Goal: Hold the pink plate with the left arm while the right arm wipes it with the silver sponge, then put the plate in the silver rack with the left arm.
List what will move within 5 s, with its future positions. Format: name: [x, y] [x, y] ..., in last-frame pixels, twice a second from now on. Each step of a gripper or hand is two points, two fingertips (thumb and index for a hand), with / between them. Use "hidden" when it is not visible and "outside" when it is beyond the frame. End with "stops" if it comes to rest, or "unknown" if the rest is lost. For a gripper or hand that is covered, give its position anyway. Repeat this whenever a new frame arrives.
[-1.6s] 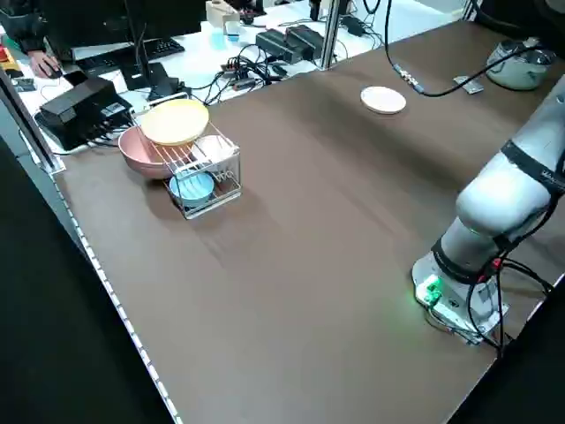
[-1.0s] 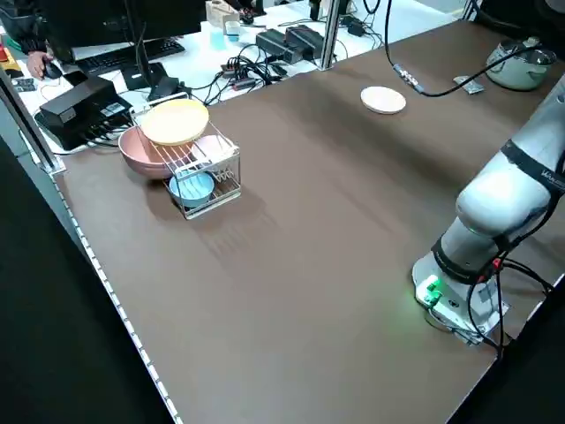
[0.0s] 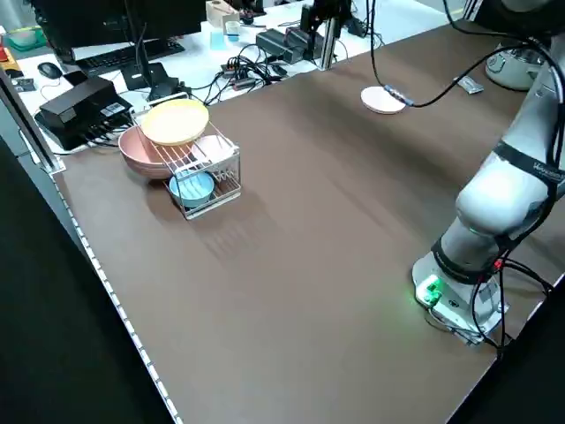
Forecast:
left gripper: [309, 55]/[335, 41] [319, 71]/[343, 58] [329, 88]/[350, 75] [339, 96]/[357, 81] [349, 103]/[363, 85] [356, 107]/[368, 88] [363, 109]/[374, 89] [369, 110]/[379, 90] [371, 107]/[378, 94] [373, 106]/[378, 96] [375, 105]/[379, 98]

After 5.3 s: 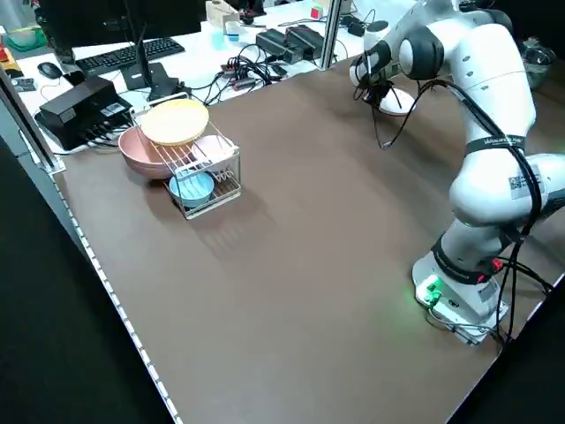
right gripper: outside outside outside [401, 86]/[406, 88] [396, 96]/[401, 98] [396, 96]/[401, 98] [396, 96]/[401, 98] [397, 96]/[401, 98] [397, 95]/[401, 97] [397, 93]/[402, 96] outside

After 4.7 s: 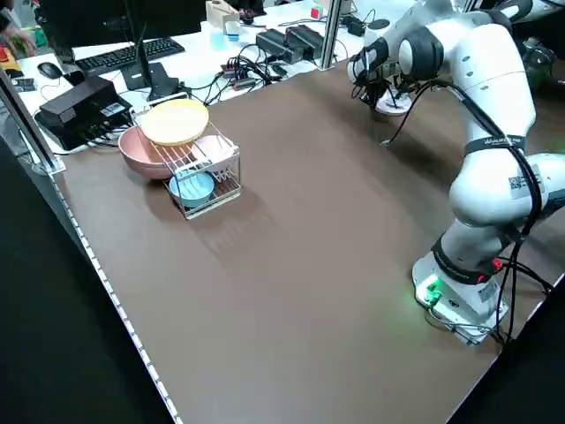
pale pink plate: [390, 101] [387, 94] [384, 88] [375, 81] [358, 72] [340, 64] [315, 60] [278, 66] [242, 71] [212, 81] [184, 93]
silver sponge: [400, 96] hidden hidden hidden hidden hidden [476, 86] hidden hidden hidden hidden
left gripper: [374, 104]/[377, 100] [370, 99]/[373, 95] [366, 94]/[369, 89] [357, 87]/[360, 83] [338, 80]/[340, 75] [318, 72]/[321, 67] [291, 70]/[294, 65] [254, 76]/[257, 72] [217, 83]/[219, 78] [188, 95]/[190, 90] [162, 109]/[165, 104]
human hand: [32, 38]/[29, 48] outside outside outside outside outside [59, 64]/[50, 72] stops

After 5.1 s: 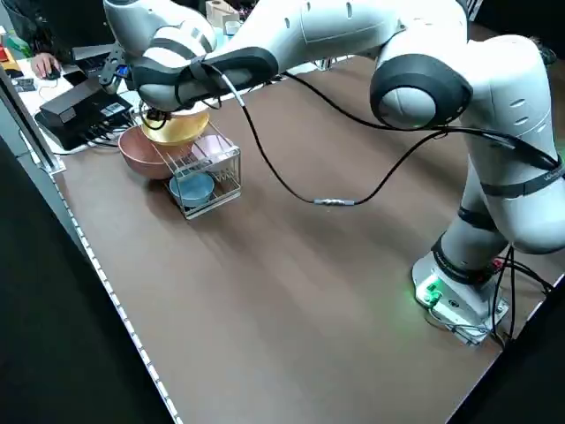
pale pink plate: [180, 95] [179, 100] [177, 105] [176, 111] [174, 117] stops
left gripper: [159, 111]/[162, 106] [158, 117]/[161, 111] [157, 122]/[160, 117] [156, 127]/[159, 121] [153, 131]/[165, 115] [162, 121]/[180, 100] [185, 93]/[207, 74] [209, 66]/[233, 49] [238, 36]/[268, 27] [261, 20]/[294, 14] [278, 13]/[311, 8]

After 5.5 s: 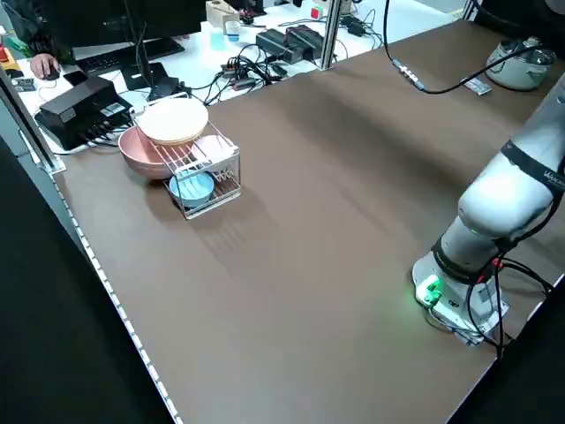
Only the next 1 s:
left gripper: [298, 5]/[329, 2] [309, 8]/[340, 3] [314, 16]/[343, 10]

